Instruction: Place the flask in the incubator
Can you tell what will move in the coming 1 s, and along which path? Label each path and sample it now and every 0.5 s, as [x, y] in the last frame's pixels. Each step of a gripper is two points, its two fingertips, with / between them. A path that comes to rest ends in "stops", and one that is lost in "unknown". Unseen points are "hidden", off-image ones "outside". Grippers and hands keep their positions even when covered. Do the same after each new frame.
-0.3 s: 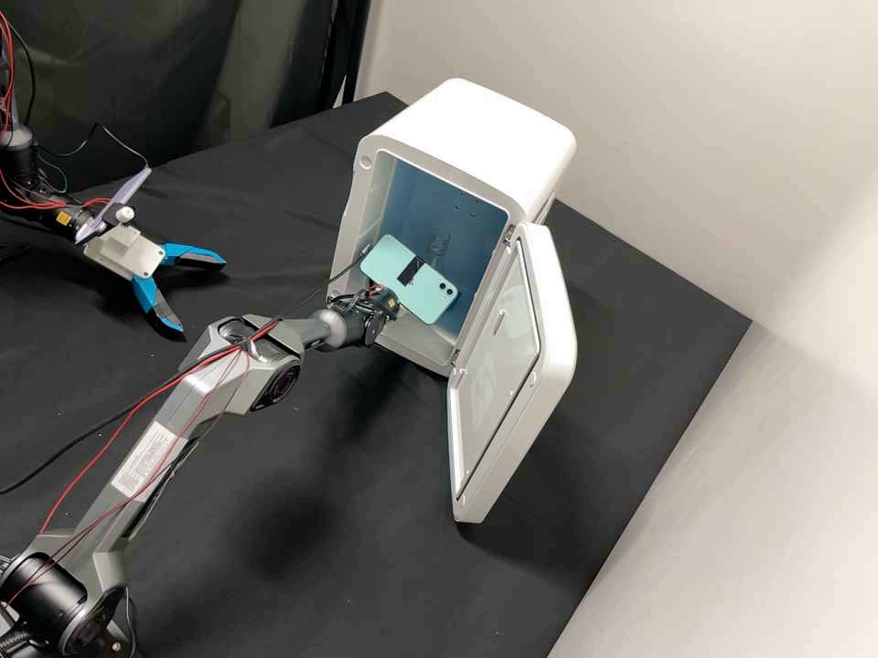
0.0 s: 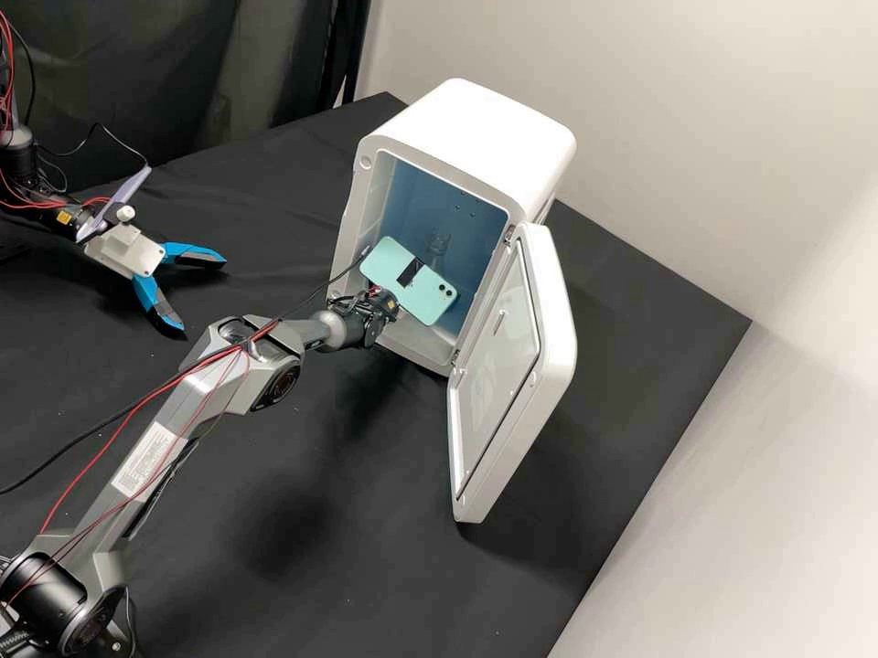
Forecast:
right gripper: [451, 292]/[417, 271] [465, 296]/[403, 256] [470, 275]/[397, 231]

